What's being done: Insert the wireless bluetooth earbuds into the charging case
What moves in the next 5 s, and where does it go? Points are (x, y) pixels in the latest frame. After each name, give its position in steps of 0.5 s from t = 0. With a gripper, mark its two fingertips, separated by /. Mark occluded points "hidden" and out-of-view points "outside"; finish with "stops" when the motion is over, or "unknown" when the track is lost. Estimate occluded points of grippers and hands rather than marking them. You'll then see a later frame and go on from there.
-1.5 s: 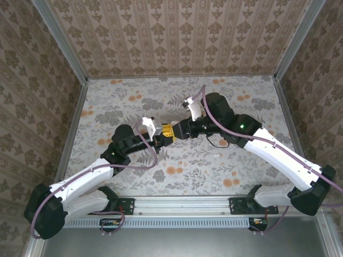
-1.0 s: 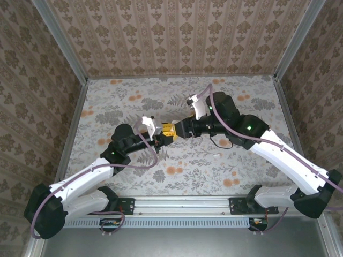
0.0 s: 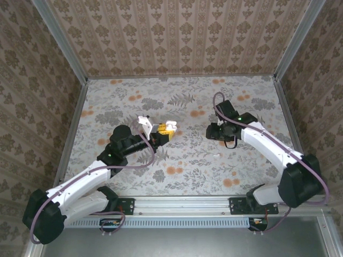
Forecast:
white charging case: (171, 126) (171, 127) (170, 128) (171, 129) (171, 129) (175, 130) (180, 132) (184, 134) (184, 132) (182, 130) (178, 127)
white earbud: (217, 155) (217, 155) (217, 155) (213, 155) (209, 155) hidden hidden hidden hidden hidden hidden
robot's left gripper: (170, 129)/(172, 131) (170, 130)/(172, 132) (170, 131)/(171, 133) (170, 131)/(171, 134) (170, 131)/(172, 134) (177, 135)/(178, 137) (181, 136)/(183, 138) (185, 137)/(187, 139) (185, 136)/(187, 139) (183, 134)/(185, 136) (178, 130)/(180, 132)
robot's right gripper: (210, 135)/(218, 136) (217, 148)/(225, 150) (216, 152)/(221, 153) (198, 148)/(204, 148) (205, 150)/(212, 150) (207, 156)/(213, 155) (207, 157)/(213, 156) (207, 155)/(213, 154) (207, 156)/(212, 155) (206, 152)/(210, 151) (204, 137)/(207, 137)

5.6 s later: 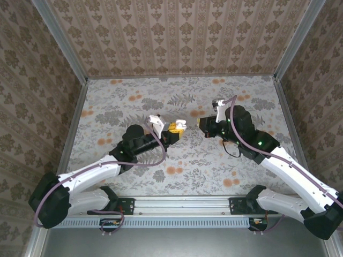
white charging case: (181, 125) (184, 126) (184, 124) (182, 122) (182, 122) (181, 122) (181, 122) (181, 121) (181, 122) (178, 124) (176, 134)
white earbud: hidden (190, 119) (188, 118) (187, 119) (186, 119) (185, 120) (185, 121) (185, 123) (184, 124) (181, 126) hidden
robot's left gripper: (180, 128)/(182, 130) (184, 129)/(185, 131) (184, 127)/(185, 130) (182, 125)/(184, 128) (182, 125)/(184, 127) (182, 125)/(183, 127) (182, 125)/(183, 128) (182, 125)/(183, 127) (181, 125)/(183, 127) (179, 125)/(181, 127) (176, 137)/(178, 139)
robot's right gripper: (199, 120)/(200, 120) (192, 117)/(193, 117) (189, 117)/(190, 117) (188, 118)/(189, 118) (187, 119)/(187, 118) (186, 120)/(187, 119) (186, 121)/(187, 120) (186, 125)/(186, 124) (184, 126)/(186, 124) (181, 127)/(185, 124) (180, 132)/(182, 131)

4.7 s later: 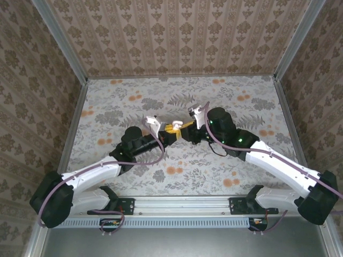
white charging case: (177, 125) (176, 139) (177, 139) (176, 138) (174, 138) (173, 139) (174, 140) (168, 140) (160, 139) (152, 137) (148, 138)
white earbud: (180, 127) hidden hidden (182, 134) (183, 132) (180, 138) (180, 141) (176, 150) (173, 159) (173, 161) hidden
robot's left gripper: (177, 129)/(179, 131) (176, 142)/(177, 144) (176, 145)/(178, 147) (176, 140)/(177, 142) (174, 142)/(175, 144) (172, 141)/(173, 144) (173, 143)/(174, 146) (172, 141)/(173, 144) (158, 141)/(160, 143) (151, 139)/(153, 141) (147, 141)/(150, 143)
robot's right gripper: (180, 129)/(183, 127) (182, 137)/(183, 137) (182, 139)/(183, 139) (185, 132)/(185, 132) (187, 130)/(188, 129) (184, 138)/(184, 138) (183, 140)/(183, 140) (183, 141)/(183, 141) (189, 146)/(189, 146) (180, 152)/(184, 150) (168, 157)/(174, 152)

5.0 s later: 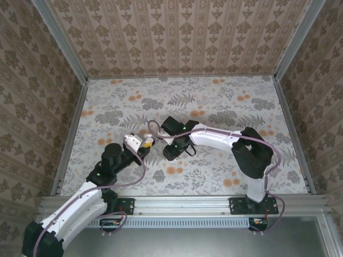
white charging case: (148, 138) (145, 138) (144, 138) (143, 137) (153, 131) (170, 121) (179, 113) stops
robot's left gripper: (147, 141)/(150, 142) (142, 141)/(145, 143) (141, 140)/(144, 142) (141, 140)/(144, 142) (148, 136)/(151, 138) (171, 122)/(173, 124) (179, 116)/(182, 119) stops
robot's right gripper: (168, 157)/(174, 152) (169, 164)/(173, 158) (171, 163)/(174, 159) (173, 160)/(174, 159) (176, 132)/(178, 132) (185, 115)/(187, 116) (187, 113)/(188, 113) (188, 109)/(189, 109) (185, 110)/(186, 110) (185, 112)/(185, 113) (182, 113)/(186, 114)

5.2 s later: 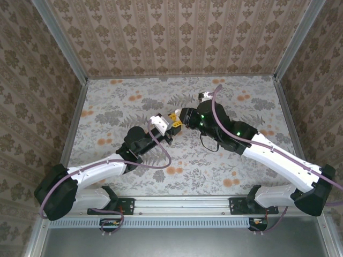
white charging case: (180, 114) (178, 115) (183, 122) (188, 123) (190, 125) hidden hidden hidden hidden (159, 140) (159, 140)
white earbud: hidden (180, 116) (185, 124) (190, 125) hidden hidden hidden hidden hidden hidden hidden
robot's left gripper: (180, 117)/(182, 119) (179, 117)/(181, 120) (183, 125)/(184, 128) (189, 126)/(190, 129) (189, 125)/(190, 128) (187, 124)/(188, 126) (175, 127)/(177, 128) (164, 140)/(167, 140) (160, 140)/(164, 141) (150, 132)/(156, 134) (116, 120)/(135, 121)
robot's right gripper: (182, 113)/(187, 114) (184, 109)/(193, 111) (196, 106)/(200, 109) (185, 113)/(187, 115) (184, 115)/(186, 116) (188, 118)/(194, 119) (211, 120)/(224, 122) (210, 125)/(224, 126) (213, 125)/(229, 126) (222, 122)/(241, 125) (236, 123)/(256, 127)

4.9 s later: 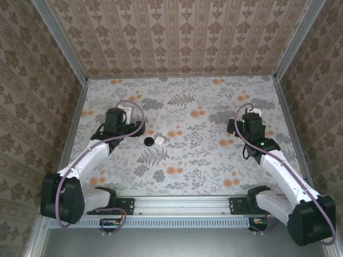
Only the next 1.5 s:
robot's left gripper: (126, 123)/(141, 124) (99, 127)/(118, 126) (99, 125)/(118, 124) (105, 119)/(123, 119)

